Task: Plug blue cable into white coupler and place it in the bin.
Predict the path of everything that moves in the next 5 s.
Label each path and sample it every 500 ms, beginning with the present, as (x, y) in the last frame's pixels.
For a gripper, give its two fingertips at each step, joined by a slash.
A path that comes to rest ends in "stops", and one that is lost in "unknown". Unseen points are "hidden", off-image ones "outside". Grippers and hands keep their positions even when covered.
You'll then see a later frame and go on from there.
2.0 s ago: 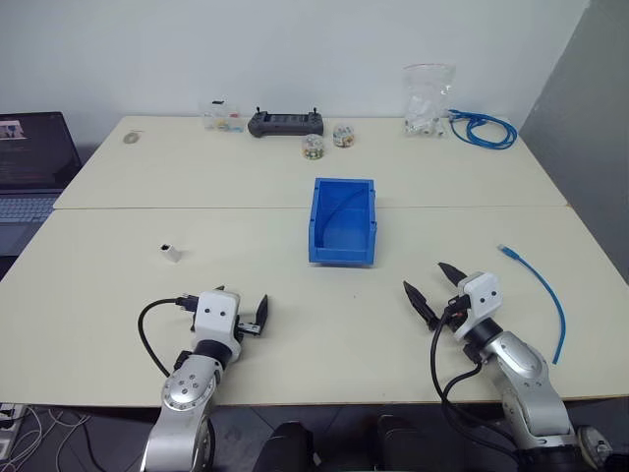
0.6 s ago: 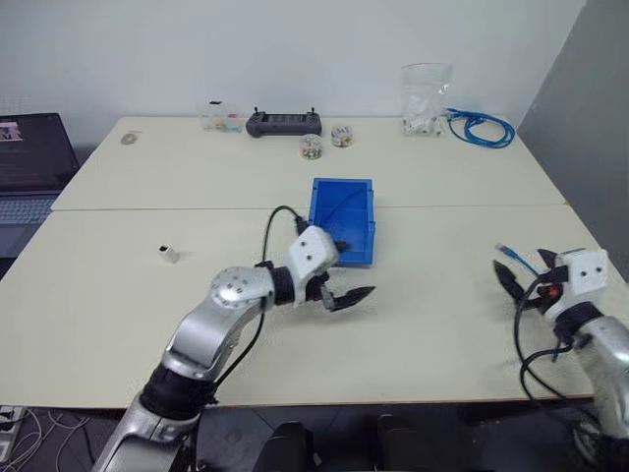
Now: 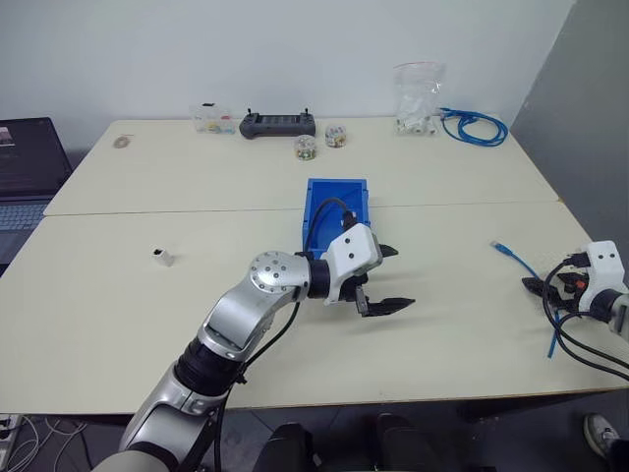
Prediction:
short blue cable: (547, 291) (547, 291) (539, 286) (394, 299) (353, 308) (348, 309) (345, 309) (364, 296) (398, 275) (427, 241) (437, 221)
left gripper: (399, 253)/(416, 300) (402, 260)/(416, 309) (359, 269)/(374, 315) (256, 312)/(274, 352) (233, 311)/(251, 350) (249, 305)/(262, 339) (272, 302)/(278, 326) (293, 298)/(295, 312) (319, 291)/(321, 299) (338, 283)/(340, 287) (340, 282)/(342, 288)
right gripper: (521, 279)/(556, 273) (535, 282)/(543, 277) (522, 273)/(525, 269) (375, 293)/(377, 289) (329, 311)/(331, 295) (335, 324)/(337, 296) (352, 335)/(356, 298) (355, 338)/(360, 298) (356, 337)/(362, 299) (351, 326)/(359, 291) (334, 294)/(343, 268)

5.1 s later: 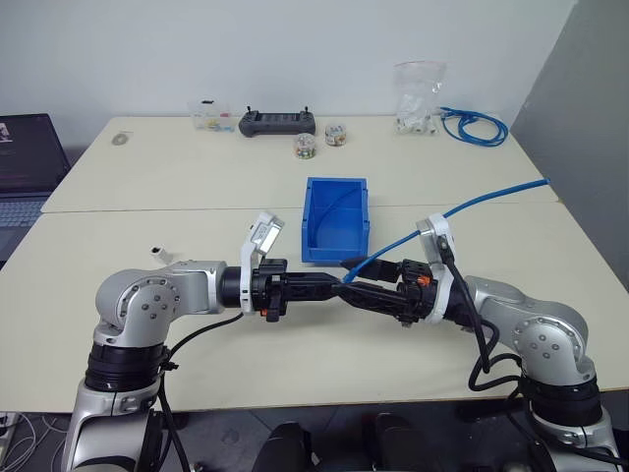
short blue cable: (439, 217) (445, 212) (444, 212) (444, 212) (442, 212) (429, 216) (428, 216) (426, 216) (424, 216) (438, 222) (411, 232)
white coupler: (164, 255) (164, 255) (164, 255) (164, 255) (164, 255) (164, 255) (164, 255) (164, 255) (164, 255) (274, 302) (297, 306)
left gripper: (341, 282)/(342, 288) (349, 286)/(351, 291) (332, 291)/(341, 302) (309, 294)/(327, 312) (247, 291)/(280, 306) (136, 275)/(185, 281) (143, 253)/(188, 265) (157, 250)/(190, 256) (167, 251)/(180, 256) (283, 300)/(290, 311) (307, 303)/(311, 315)
right gripper: (331, 287)/(340, 264) (337, 276)/(339, 270) (341, 273)/(343, 267) (346, 268)/(348, 263) (347, 264)/(349, 259) (339, 266)/(341, 262) (336, 265)/(338, 261) (334, 266)/(336, 262) (332, 265)/(334, 261) (347, 274)/(349, 269) (334, 286)/(337, 280)

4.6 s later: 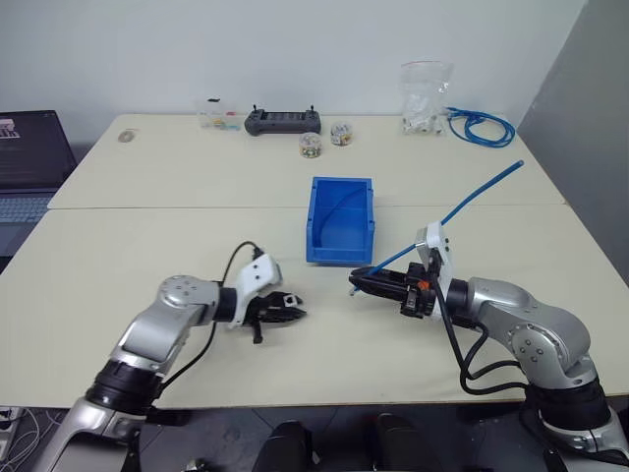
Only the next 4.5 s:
short blue cable: (439, 226) (404, 233) (369, 241) (345, 247) (335, 248) (325, 241) (346, 222) (374, 199) (369, 149) (294, 186)
white coupler: (292, 303) (298, 306) (305, 310) (309, 312) (308, 313) (307, 316) (313, 295) (320, 268) (326, 213) (332, 211)
left gripper: (302, 300)/(307, 313) (308, 304)/(313, 316) (314, 307)/(319, 320) (317, 310)/(322, 322) (317, 311)/(321, 323) (316, 315)/(320, 327) (301, 303)/(309, 326) (282, 287)/(296, 323) (284, 250)/(304, 287) (267, 220)/(292, 254)
right gripper: (348, 278)/(351, 272) (331, 288)/(333, 282) (314, 298)/(315, 292) (302, 305)/(303, 299) (299, 306)/(300, 301) (297, 311)/(297, 305) (306, 286)/(306, 280) (317, 253)/(318, 247) (332, 205)/(339, 195) (374, 216)/(386, 189)

